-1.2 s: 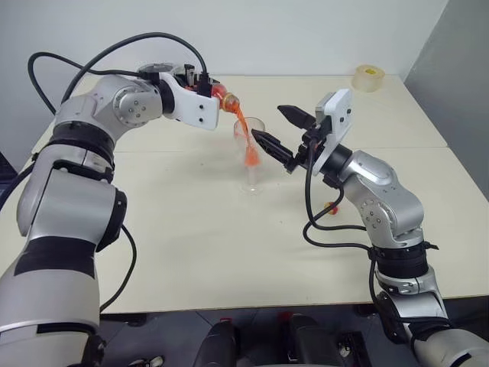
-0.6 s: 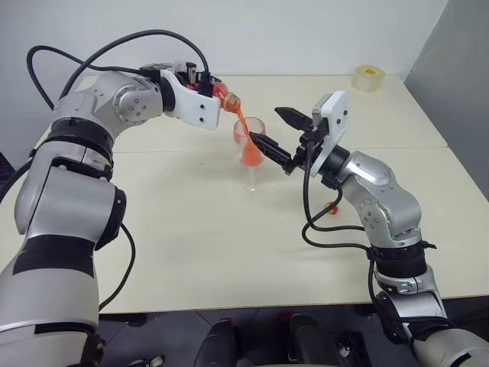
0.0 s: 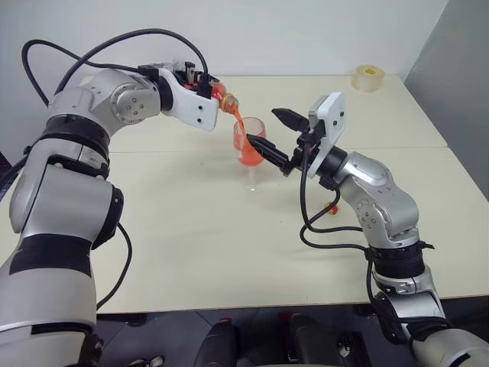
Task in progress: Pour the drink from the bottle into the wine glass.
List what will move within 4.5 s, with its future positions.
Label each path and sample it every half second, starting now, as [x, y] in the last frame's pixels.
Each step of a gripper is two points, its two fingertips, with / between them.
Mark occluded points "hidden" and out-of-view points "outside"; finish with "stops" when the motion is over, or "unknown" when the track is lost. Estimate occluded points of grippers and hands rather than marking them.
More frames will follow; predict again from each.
plastic bottle of red drink: [193, 85] [194, 82] [195, 80] [197, 80] [193, 76] [172, 106] [159, 139] [156, 153] [156, 153] [166, 151]
left gripper: [199, 96]/[204, 73] [197, 94]/[205, 71] [197, 92]/[206, 70] [201, 91]/[206, 68] [207, 84]/[191, 62] [188, 99]/[160, 94] [171, 128]/[145, 128] [168, 143]/[141, 144] [177, 159]/[139, 158] [196, 193]/[158, 189]
right gripper: [246, 135]/[271, 110] [247, 134]/[272, 109] [247, 134]/[272, 109] [250, 133]/[275, 109] [253, 133]/[278, 108] [262, 176]/[283, 145] [268, 203]/[287, 169] [270, 202]/[289, 168] [279, 199]/[300, 169] [320, 204]/[350, 185]

